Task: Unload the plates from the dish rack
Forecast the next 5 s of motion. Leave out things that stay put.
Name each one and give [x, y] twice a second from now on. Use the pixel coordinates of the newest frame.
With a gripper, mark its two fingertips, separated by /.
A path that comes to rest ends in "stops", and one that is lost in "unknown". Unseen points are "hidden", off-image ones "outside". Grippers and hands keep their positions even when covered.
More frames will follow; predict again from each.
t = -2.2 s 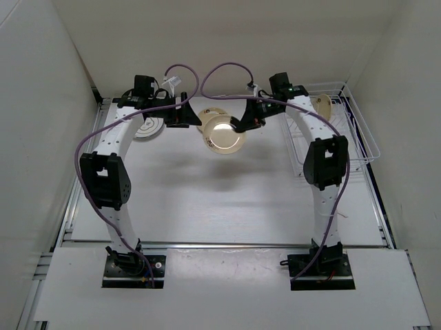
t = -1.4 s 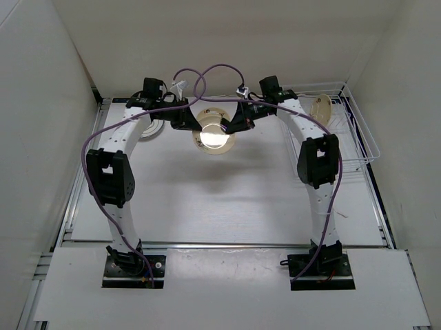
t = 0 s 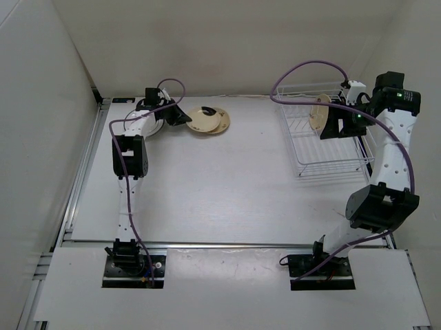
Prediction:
cream plate with small motifs: [320, 112] [320, 112] [320, 112] [320, 112] [320, 112] [320, 112] [320, 112] [320, 112] [321, 112] [328, 102] [336, 84]
robot's left gripper: [191, 120]/[191, 120] [194, 119]/[195, 118] [199, 121]/[201, 119] [195, 119]/[206, 111] [194, 113]/[207, 107] [190, 124]/[206, 120] [179, 98]/[198, 97] [169, 100]/[188, 105] [162, 110]/[181, 114] [162, 112]/[181, 116] [167, 111]/[186, 113]
robot's right gripper: [321, 137]/[338, 136] [321, 137]/[338, 136] [320, 137]/[337, 135] [317, 135]/[333, 135] [314, 133]/[330, 133] [313, 131]/[327, 132] [330, 117]/[350, 117] [331, 98]/[352, 97] [323, 110]/[340, 109] [335, 106]/[335, 106] [360, 78]/[360, 78]

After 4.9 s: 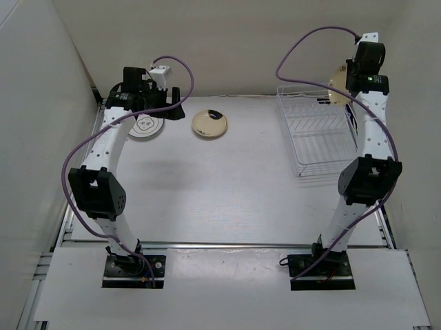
cream plate with small motifs: [340, 85] [284, 108] [239, 126] [225, 126] [218, 128] [216, 127] [214, 116] [212, 109] [213, 113] [212, 118] [209, 121]
robot's left gripper: [165, 112]/[184, 115] [177, 113]/[193, 113] [182, 116]/[197, 116] [192, 123]/[204, 123] [202, 127]/[206, 127] [201, 127]/[201, 127] [202, 119]/[202, 118] [196, 109]/[197, 109] [200, 118]/[200, 117] [199, 125]/[199, 125] [196, 127]/[203, 121]
robot's right gripper: [359, 82]/[359, 82] [302, 100]/[302, 100] [247, 125]/[247, 125] [237, 122]/[237, 122] [233, 121]/[233, 121] [232, 118]/[241, 119] [286, 97]/[303, 98] [327, 116]/[345, 118] [320, 127]/[337, 129] [317, 131]/[334, 133] [316, 130]/[332, 132]

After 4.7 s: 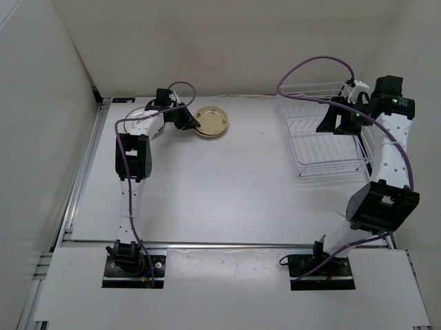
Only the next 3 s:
robot's left gripper: [198, 127]/[200, 125] [194, 126]/[203, 120] [191, 120]/[203, 116] [184, 127]/[201, 124] [158, 91]/[180, 90] [91, 131]/[114, 124] [85, 161]/[110, 151]
robot's right gripper: [317, 130]/[333, 132] [315, 130]/[331, 133] [314, 129]/[329, 132] [314, 128]/[331, 131] [331, 124]/[356, 129] [330, 135]/[354, 141] [325, 155]/[351, 160]

